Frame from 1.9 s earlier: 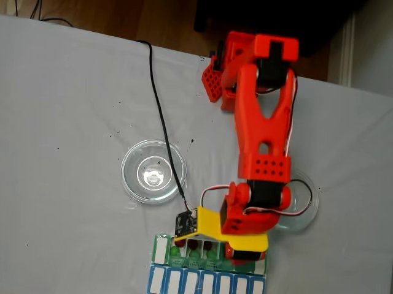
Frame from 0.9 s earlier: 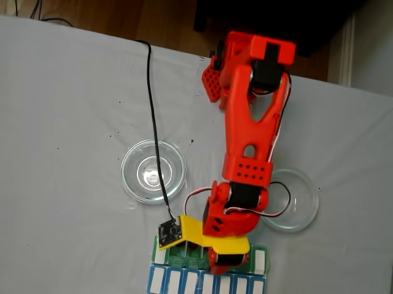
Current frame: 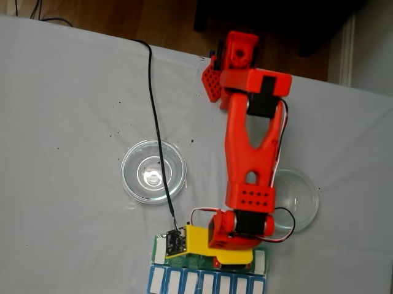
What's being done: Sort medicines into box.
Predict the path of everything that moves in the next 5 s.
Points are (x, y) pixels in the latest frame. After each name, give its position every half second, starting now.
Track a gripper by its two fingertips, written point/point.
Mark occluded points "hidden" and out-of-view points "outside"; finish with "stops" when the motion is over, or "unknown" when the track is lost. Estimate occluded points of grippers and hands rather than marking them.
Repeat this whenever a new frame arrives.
green pill box lid marked TUE: (226, 264) hidden hidden hidden (227, 256) stops
green pill box lid marked WED: (211, 265) (211, 265) (211, 264) (211, 264) (211, 262) (211, 256) (211, 254) hidden hidden (211, 254) (211, 254)
robot gripper: (219, 263)/(215, 261) (221, 258)/(217, 257) (219, 257)/(215, 256) (216, 256)/(212, 255) (212, 254)/(207, 253) (205, 250)/(200, 249) (201, 263)/(197, 261) (198, 273)/(194, 271) (197, 268)/(193, 266) (198, 261)/(194, 259) (196, 257)/(192, 256)

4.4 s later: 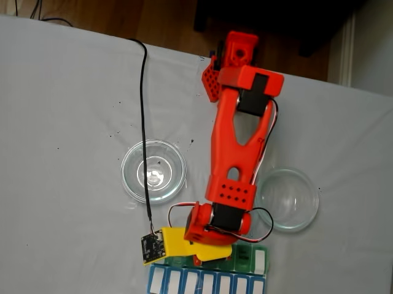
green pill box lid marked THU: (194, 261) (194, 257) (195, 253) hidden hidden hidden hidden (195, 252) stops
green pill box lid marked FRI: (177, 262) (177, 262) (177, 262) (177, 262) (177, 261) (177, 261) (177, 260) (177, 257) (178, 251) stops
robot gripper: (198, 262)/(194, 260) (196, 258)/(192, 256) (194, 254)/(190, 253) (185, 266)/(181, 264) (176, 278)/(172, 275) (177, 273)/(173, 270) (179, 267)/(174, 265) (181, 261)/(176, 259) (183, 254)/(178, 253) (185, 246)/(181, 245) (197, 230)/(193, 228)

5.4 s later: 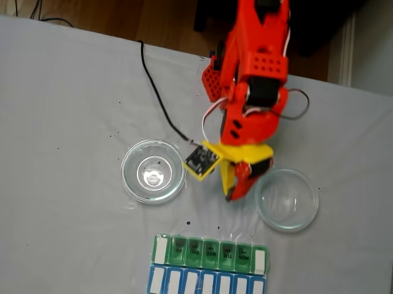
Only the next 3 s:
robot gripper: (230, 200)/(227, 197) (239, 138)/(235, 137) (235, 154)/(232, 151) stops

